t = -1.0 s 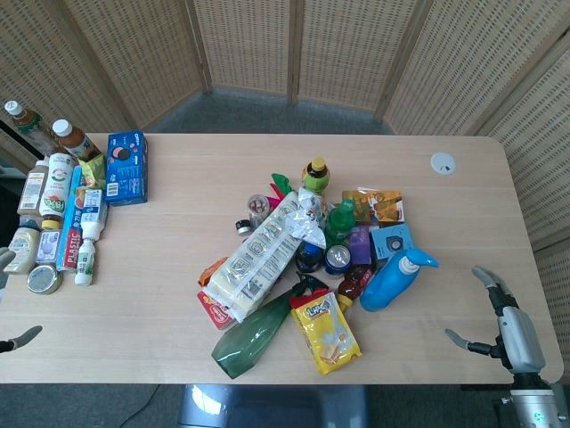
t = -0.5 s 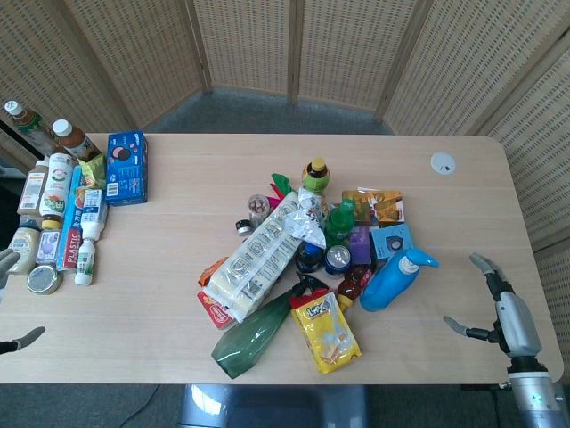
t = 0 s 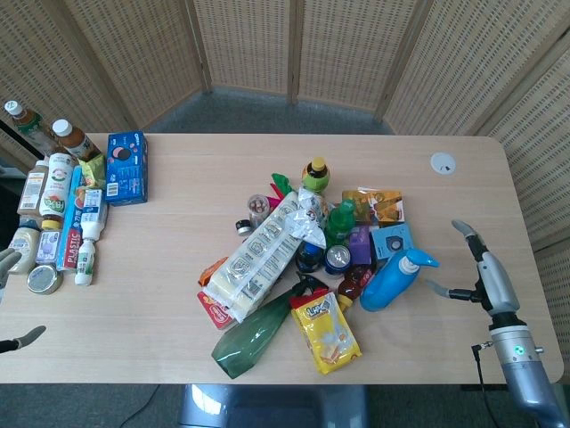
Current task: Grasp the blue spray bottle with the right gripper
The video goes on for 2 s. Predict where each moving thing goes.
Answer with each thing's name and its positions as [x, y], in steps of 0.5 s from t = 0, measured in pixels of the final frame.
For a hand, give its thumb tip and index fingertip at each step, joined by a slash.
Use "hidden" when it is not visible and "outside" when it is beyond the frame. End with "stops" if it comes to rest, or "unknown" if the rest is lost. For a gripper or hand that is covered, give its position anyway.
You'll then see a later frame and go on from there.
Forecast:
blue spray bottle: [395, 279] [395, 279] [387, 274] [416, 299] [430, 293]
small light blue box: [392, 243] [392, 243] [390, 241] [391, 259] [389, 283]
right robot hand: [425, 281]/[452, 222] [399, 288]/[420, 227] [381, 290]/[399, 229] [394, 267]/[420, 242] [410, 258]/[431, 228]

